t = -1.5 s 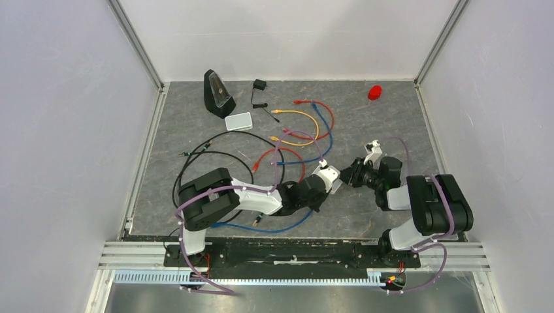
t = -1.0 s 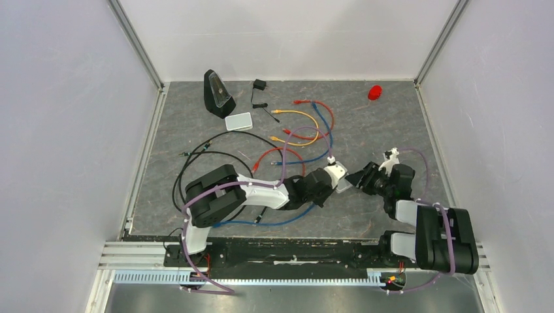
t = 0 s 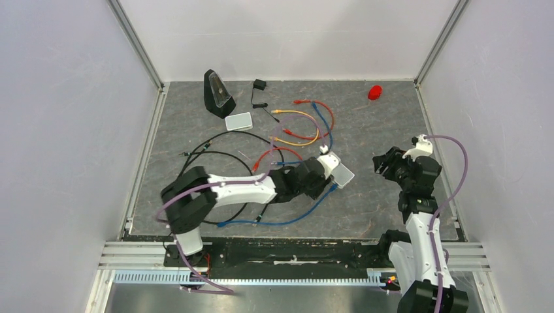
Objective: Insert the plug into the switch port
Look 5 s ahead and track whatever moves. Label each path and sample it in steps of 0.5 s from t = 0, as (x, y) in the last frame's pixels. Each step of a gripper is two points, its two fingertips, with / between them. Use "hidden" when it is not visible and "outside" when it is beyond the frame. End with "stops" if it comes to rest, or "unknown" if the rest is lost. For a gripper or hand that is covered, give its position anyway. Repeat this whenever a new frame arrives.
red ethernet cable: (281, 170) (281, 170) (281, 170) (280, 166) (279, 159) (278, 154) (284, 163) (290, 171) (293, 175) stops
robot's left gripper: (313, 177)/(322, 186) (250, 148)/(263, 150) (234, 165)/(248, 168) (231, 168)/(246, 171) (233, 169)/(247, 173) (237, 164)/(252, 169) (251, 173)/(257, 188) (273, 188)/(269, 203) (284, 202)/(279, 215) (284, 207)/(279, 215) (281, 208)/(277, 216)
robot's right gripper: (373, 158)/(386, 161) (336, 165)/(347, 165) (300, 164)/(311, 163) (305, 164)/(305, 164) (300, 132)/(300, 132) (290, 133)/(290, 133) (290, 134)/(290, 134) (291, 153)/(291, 153) stops

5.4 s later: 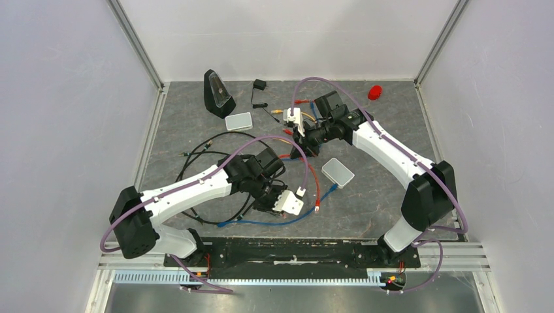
long blue ethernet cable: (280, 214) (280, 214) (280, 214) (280, 214) (280, 214) (281, 215) (283, 218) (284, 221) stops
red ethernet cable: (293, 176) (281, 167) (264, 155) (255, 159) (267, 167) (278, 169) (284, 170) (289, 172) stops
robot's left gripper: (280, 208)/(277, 214) (279, 210)/(279, 210) (278, 180)/(278, 180) (279, 160)/(279, 160) (293, 182)/(293, 182) (307, 183)/(307, 183) (316, 188)/(316, 188) (322, 191)/(322, 191) (326, 194)/(326, 194) stops
robot's right gripper: (291, 156)/(291, 156) (290, 157)/(290, 155) (312, 130)/(319, 124) (333, 141)/(348, 135) (333, 156)/(343, 153) (339, 159)/(351, 156) (334, 167)/(343, 165) (333, 173)/(340, 172) (335, 171)/(341, 172) (340, 172)/(348, 174) (341, 174)/(349, 176)

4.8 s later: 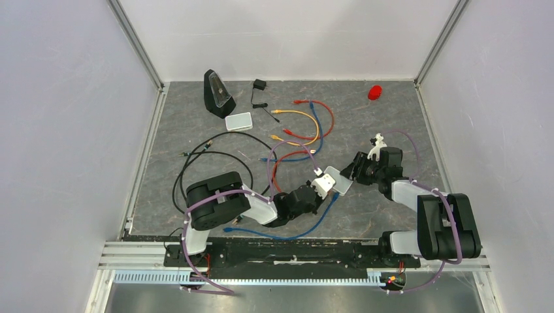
long blue ethernet cable: (286, 225) (283, 225) (282, 224) (281, 223) (280, 222) (280, 221) (278, 220) stops

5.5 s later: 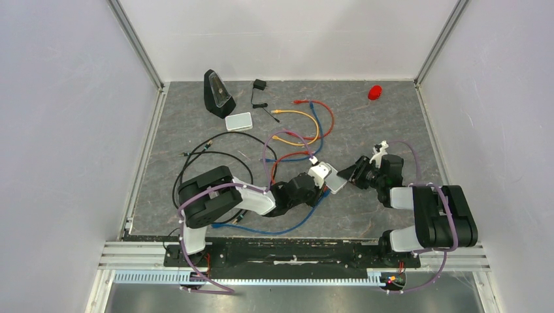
white network switch: (332, 178) (331, 180) (331, 181) (331, 181) (330, 181) (330, 180) (334, 181) (330, 188) (323, 190) stops
long blue ethernet cable: (274, 220) (272, 222) (272, 222) (272, 221) (272, 222) (273, 222) (274, 222) (270, 227) (264, 230) stops
robot's left gripper: (321, 190)/(323, 193) (316, 193)/(319, 196) (319, 195)/(319, 195) (320, 195)/(320, 195) (321, 195)/(321, 195) (323, 194)/(323, 194) (323, 193)/(324, 195) (312, 194)/(319, 202) (306, 199)/(311, 205) stops
robot's right gripper: (338, 174)/(342, 177) (338, 176)/(343, 178) (336, 177)/(341, 179) (335, 179)/(338, 180) (334, 178)/(337, 180) (335, 173)/(338, 174) (340, 173)/(343, 176) (345, 170)/(349, 173) (351, 174)/(357, 176) (330, 192)/(333, 192) (317, 190)/(319, 191)

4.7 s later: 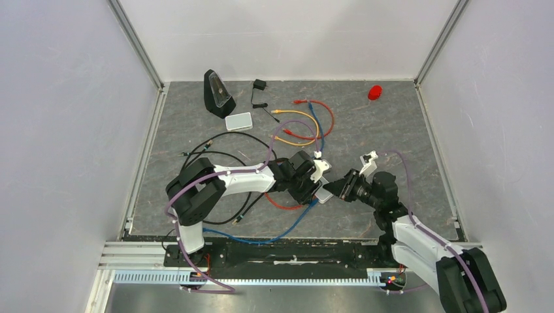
white network switch: (320, 188) (320, 188) (320, 188) (321, 188) (322, 188) (322, 188) (322, 188) (325, 188) (338, 187) stops
long blue ethernet cable: (263, 229) (263, 229) (262, 227) (262, 227) (262, 227) (262, 227) (263, 226) (266, 224) (274, 218) stops
red ethernet cable: (287, 184) (287, 184) (287, 185) (287, 186) (287, 187) (287, 187) (288, 186) (289, 185) (302, 179) stops
robot's left gripper: (305, 195)/(311, 202) (306, 195)/(311, 201) (304, 193)/(309, 199) (299, 200)/(303, 205) (308, 201)/(310, 204) (310, 202)/(310, 202) (311, 201)/(311, 201) (314, 200)/(314, 200) (324, 194)/(325, 197) (303, 150)/(317, 162) (239, 150)/(255, 152)
robot's right gripper: (323, 186)/(325, 187) (317, 194)/(319, 195) (316, 193)/(319, 194) (325, 169)/(332, 169) (323, 178)/(330, 178) (324, 184)/(328, 184) (324, 185)/(327, 184) (329, 184)/(333, 184) (344, 186)/(351, 187) (352, 175)/(363, 176) (347, 177)/(357, 177)

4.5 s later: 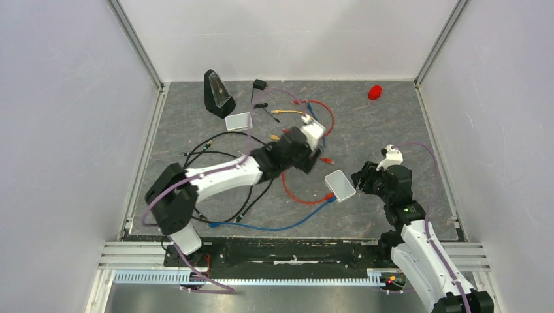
long black cable: (225, 174) (225, 174) (225, 174) (225, 173) (223, 169) (215, 164) (210, 168) (210, 172) (211, 172) (213, 171) (220, 174)
looped black cable: (214, 183) (214, 183) (214, 183) (215, 185) (216, 189) (214, 191) (211, 195) stops
short blue ethernet cable: (305, 143) (305, 143) (305, 143) (304, 142) (298, 141) (292, 145) stops
robot's left gripper: (299, 147)/(314, 158) (239, 153)/(254, 155) (245, 187)/(257, 191) (255, 194)/(261, 196) (256, 177)/(256, 177) (241, 157)/(241, 157) (237, 167)/(237, 167) (244, 158)/(244, 158) (249, 155)/(249, 155) (251, 156)/(253, 154) (265, 154)/(272, 159)
robot's right gripper: (352, 175)/(363, 176) (347, 177)/(357, 177) (343, 177)/(353, 176) (343, 177)/(353, 176) (343, 177)/(353, 176) (341, 179)/(351, 177) (327, 178)/(336, 175) (283, 189)/(293, 181) (264, 187)/(271, 180) (271, 183)/(271, 182) (290, 173)/(291, 172)

